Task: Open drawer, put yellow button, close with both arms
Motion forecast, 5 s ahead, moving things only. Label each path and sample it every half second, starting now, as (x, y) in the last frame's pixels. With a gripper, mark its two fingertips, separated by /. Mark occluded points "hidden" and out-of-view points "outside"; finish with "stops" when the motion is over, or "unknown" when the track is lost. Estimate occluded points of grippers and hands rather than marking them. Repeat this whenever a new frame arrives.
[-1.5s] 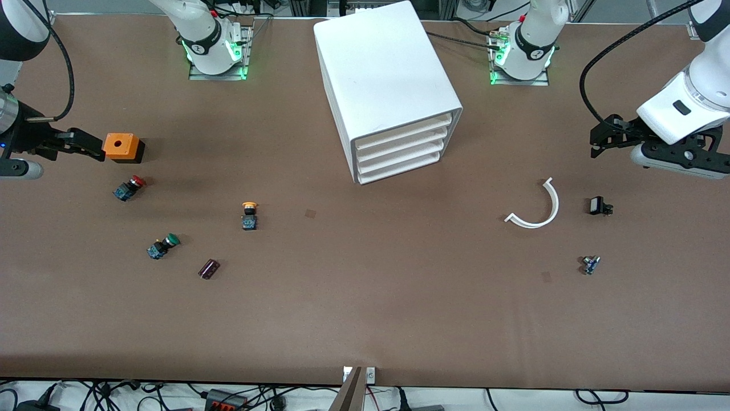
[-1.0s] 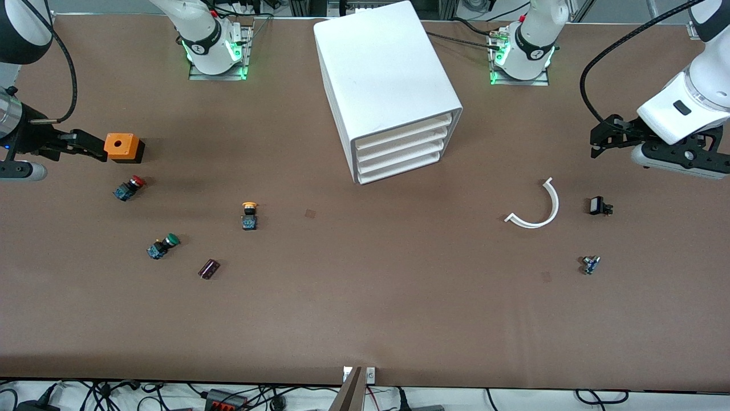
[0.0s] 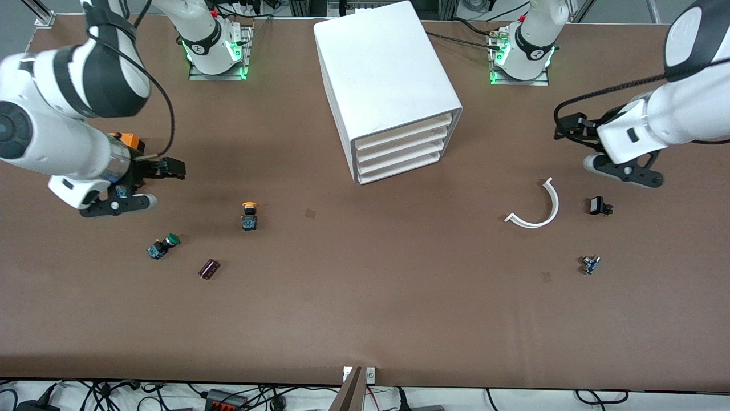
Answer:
yellow push button: (249, 216) (249, 216) (249, 216) (249, 216) (249, 216) (248, 218) (245, 226) (246, 228) (275, 211) (323, 192) (367, 175)
white cabinet drawer: (403, 127) (403, 127) (403, 127) (403, 127) (403, 127) (403, 127) (403, 127) (404, 131) (407, 142) (410, 148) (411, 150)
robot's left gripper: (557, 136)/(595, 148) (492, 120)/(515, 135) (455, 131)/(463, 151) (431, 132)/(433, 150) (419, 137)/(420, 152) (412, 129)/(411, 141) (410, 126)/(409, 134) (411, 132)/(410, 135) (419, 158)/(419, 161) (422, 168)/(422, 174) (441, 178)/(448, 189)
robot's right gripper: (141, 181)/(179, 175) (184, 202)/(218, 195) (216, 218)/(247, 212) (226, 218)/(256, 213) (235, 216)/(259, 212) (240, 215)/(255, 212) (238, 230)/(251, 227) (231, 231)/(246, 227) (271, 212)/(287, 207) (306, 197)/(323, 192) (359, 172)/(375, 167)

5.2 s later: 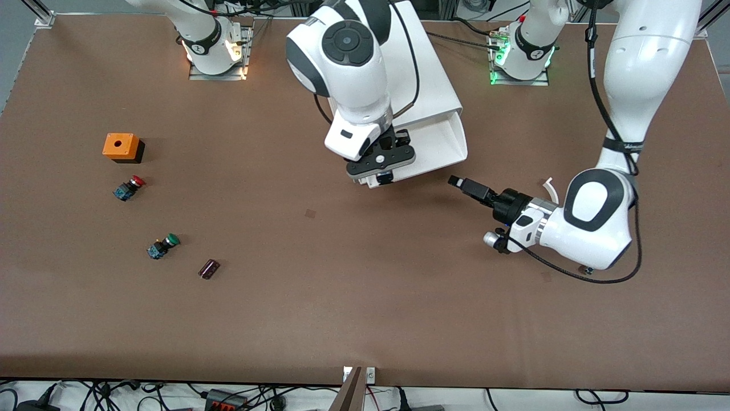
yellow push button: (384, 168) (405, 153) (406, 149) (406, 146) (405, 146) (405, 146) (405, 146) (405, 145) hidden hidden hidden
white cabinet drawer: (411, 150) (411, 150) (411, 150) (411, 150) (411, 150) (411, 150) (411, 149) (411, 149) (408, 142) (405, 133) (403, 127)
robot's left gripper: (449, 179)/(462, 188) (485, 198)/(517, 202) (511, 215)/(550, 216) (512, 217)/(551, 218) (510, 217)/(549, 218) (480, 220)/(519, 219) (434, 210)/(469, 205) (403, 189)/(436, 182) (395, 171)/(428, 165) (388, 155)/(421, 151) (386, 149)/(418, 144)
robot's right gripper: (372, 169)/(388, 165) (394, 154)/(409, 149) (396, 153)/(410, 148) (394, 145)/(409, 141) (387, 149)/(421, 139) (326, 179)/(366, 174) (224, 210)/(267, 206) (166, 199)/(210, 201) (91, 200)/(135, 206) (33, 186)/(77, 191) (29, 180)/(75, 184)

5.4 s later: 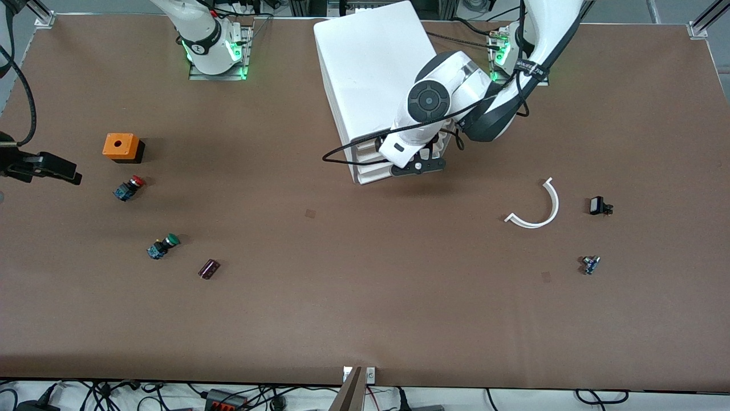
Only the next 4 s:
robot's left gripper: (386, 148)/(418, 144) (397, 162)/(430, 157) (484, 198)/(521, 200) (550, 203)/(593, 214) (584, 180)/(629, 190) (578, 166)/(624, 177) (583, 162)/(629, 172) (582, 157)/(627, 167) unknown
robot's right gripper: (33, 177)/(78, 180) (38, 156)/(82, 159) (42, 150)/(86, 152) (43, 150)/(87, 152) (45, 149)/(89, 152) stops

